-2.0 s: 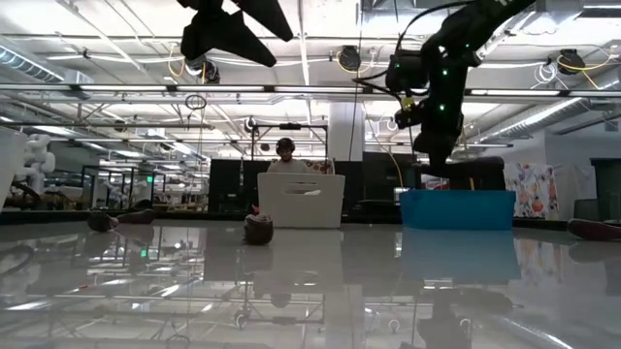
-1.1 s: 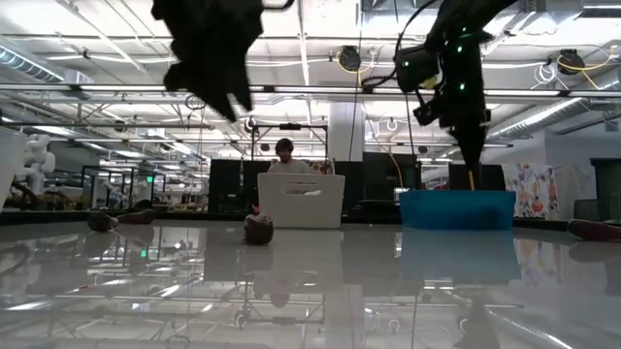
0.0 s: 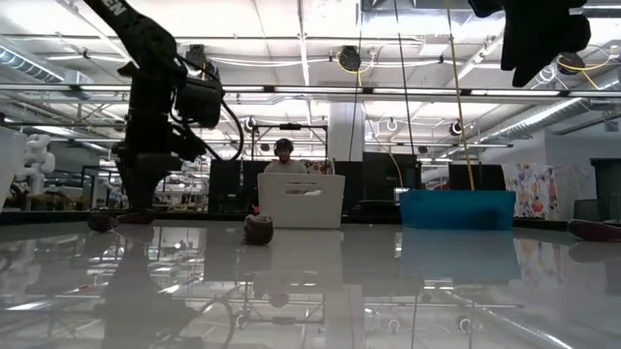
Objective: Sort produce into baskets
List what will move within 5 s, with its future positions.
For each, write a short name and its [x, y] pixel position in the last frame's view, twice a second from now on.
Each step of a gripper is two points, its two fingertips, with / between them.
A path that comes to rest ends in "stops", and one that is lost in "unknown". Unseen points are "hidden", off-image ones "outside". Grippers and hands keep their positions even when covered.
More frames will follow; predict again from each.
purple sweet potato: [135, 217] [135, 217] [213, 167] [292, 117] [360, 104] [412, 145] [465, 186] [515, 219] [542, 231] [535, 225] [518, 210]
robot's left gripper: [133, 205]/[140, 211] [135, 215]/[143, 220] [144, 218]/[147, 219] [260, 151]/[264, 148] [382, 99]/[386, 93] [463, 118]/[468, 113] [465, 141]/[472, 136] [462, 118]/[480, 102] [404, 100]/[419, 84] [303, 52]/[308, 31] [211, 50]/[220, 32]
robot's right gripper: [506, 72]/[517, 87] [527, 74]/[530, 97] [591, 65]/[586, 93] [597, 70]/[590, 94] [599, 73]/[589, 92] outside outside [608, 58]/[610, 78] [579, 68]/[571, 83] [535, 187]/[534, 187] [528, 229]/[529, 225]

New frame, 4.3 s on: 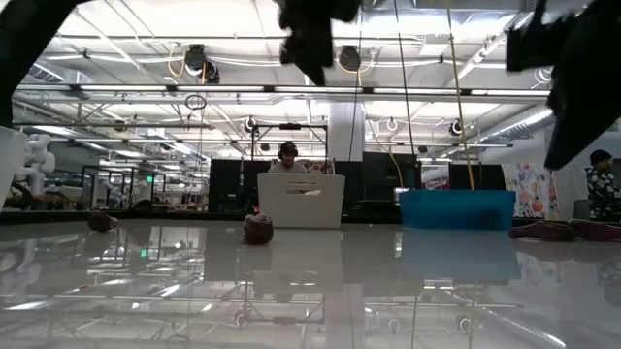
purple sweet potato: [542, 231] [525, 216] [508, 202] [474, 174] [449, 151] hidden hidden hidden hidden hidden hidden
purple sweet potato: [258, 229] [258, 229] [258, 229] [258, 229] [258, 229] [258, 229] [258, 229] [258, 229] [260, 229] [264, 230] [274, 212]
robot's left gripper: [325, 87]/[333, 69] [248, 41]/[254, 22] [177, 63]/[185, 45] [179, 101]/[184, 79] [203, 128]/[211, 93] [225, 86]/[234, 43] [214, 97]/[216, 52] [187, 127]/[173, 86] [184, 128]/[167, 86] [165, 141]/[147, 99] [157, 148]/[137, 108]
robot's right gripper: [554, 164]/[550, 167] [525, 218]/[526, 215] [532, 235]/[533, 233] [465, 179]/[466, 179] [439, 142]/[441, 142] [443, 162]/[451, 159] [383, 116]/[397, 131] [316, 68]/[340, 100] [246, 141]/[286, 159] [252, 225]/[295, 229] [283, 231]/[301, 231]

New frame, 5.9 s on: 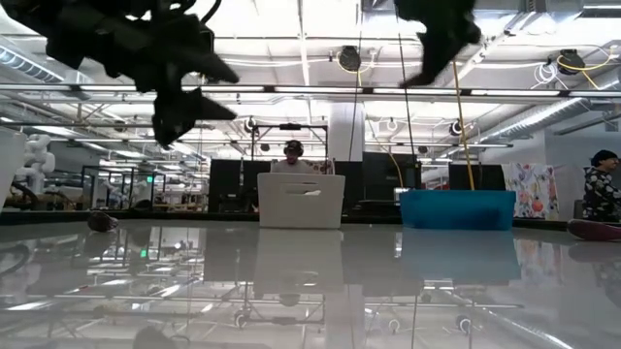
purple sweet potato: [419, 80] [455, 149] hidden hidden hidden hidden hidden hidden hidden hidden hidden
purple sweet potato: [102, 222] [102, 222] [102, 222] [102, 222] [102, 222] [102, 222] [102, 222] [102, 222] [101, 222] [101, 222] [118, 221]
robot's left gripper: [232, 118]/[233, 82] [258, 106]/[265, 75] [262, 97]/[267, 64] [226, 125]/[224, 87] [218, 116]/[209, 81] [212, 86]/[208, 55] [171, 134]/[172, 111] [131, 171]/[135, 161] [115, 179]/[123, 173] [106, 182]/[115, 177] [103, 183]/[113, 178]
robot's right gripper: [422, 82]/[424, 82] [457, 153]/[462, 152] [467, 164]/[474, 163] [371, 97]/[380, 109] [301, 67]/[312, 86] [172, 61]/[191, 81] [133, 98]/[157, 115] [102, 142]/[149, 164] [59, 162]/[110, 179] [45, 197]/[96, 207] [68, 206]/[117, 208]

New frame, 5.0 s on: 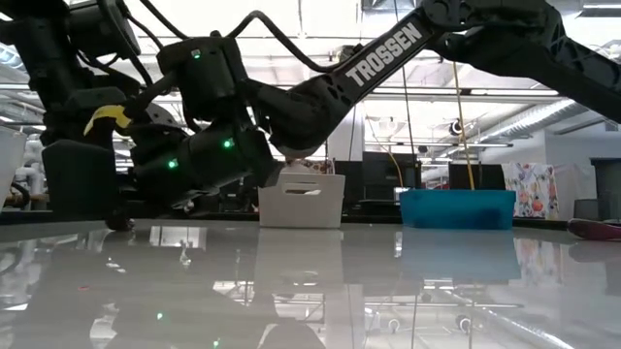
purple sweet potato: [118, 221] [117, 222] [115, 222] [118, 223] [216, 172] [315, 146] [362, 161] [409, 176] [446, 188] hidden hidden
robot's left gripper: [103, 183]/[113, 178] [106, 182]/[116, 178] [105, 182]/[116, 178] [103, 183]/[114, 177] [104, 182]/[116, 177] [106, 181]/[124, 173] [114, 175]/[134, 161] [153, 202]/[176, 188] [185, 239]/[209, 220] [222, 195]/[237, 166] [306, 101]/[316, 69]
robot's right gripper: [68, 206]/[117, 208] [66, 175]/[118, 176] [104, 229]/[151, 231] [119, 234]/[130, 236] [224, 168]/[226, 169] [321, 146]/[322, 146] [391, 148]/[392, 148] [439, 171]/[440, 171] [440, 179]/[445, 179] [446, 128]/[453, 134] [504, 96]/[508, 110]

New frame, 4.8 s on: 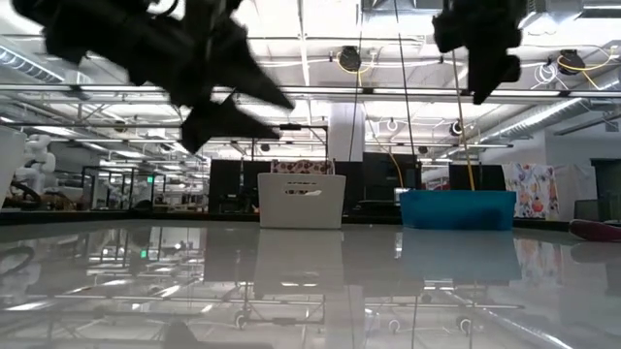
purple sweet potato: [597, 230] [597, 230] [597, 230] [548, 195] [488, 151] [451, 125] hidden hidden hidden hidden hidden
robot's left gripper: [275, 140]/[287, 110] [300, 115]/[310, 87] [281, 144]/[292, 120] [280, 145]/[292, 118] [277, 144]/[290, 115] [277, 144]/[290, 115] [266, 138]/[276, 102] [263, 136]/[273, 100] [281, 89]/[285, 59] [257, 43]/[259, 19] [211, 84]/[215, 69]
robot's right gripper: [468, 93]/[474, 105] [560, 134]/[560, 144] [591, 208]/[586, 207] [600, 242]/[596, 238] [515, 184]/[515, 184] [441, 135]/[442, 135] [449, 154]/[454, 152] [441, 156]/[450, 155] [420, 137]/[429, 146] [398, 56]/[399, 72] [422, 60]/[422, 67]

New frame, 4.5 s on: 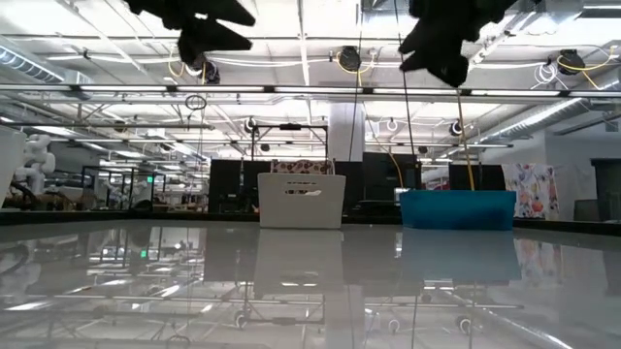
robot's left gripper: [257, 43]/[259, 19] [211, 84]/[215, 69] [202, 112]/[201, 87] [191, 140]/[186, 117] [176, 173]/[174, 152] [157, 200]/[158, 182] stops
robot's right gripper: [398, 56]/[399, 72] [422, 60]/[422, 67] [442, 86]/[442, 86] [457, 105]/[457, 105] [474, 147]/[473, 147] [488, 177]/[488, 177] stops

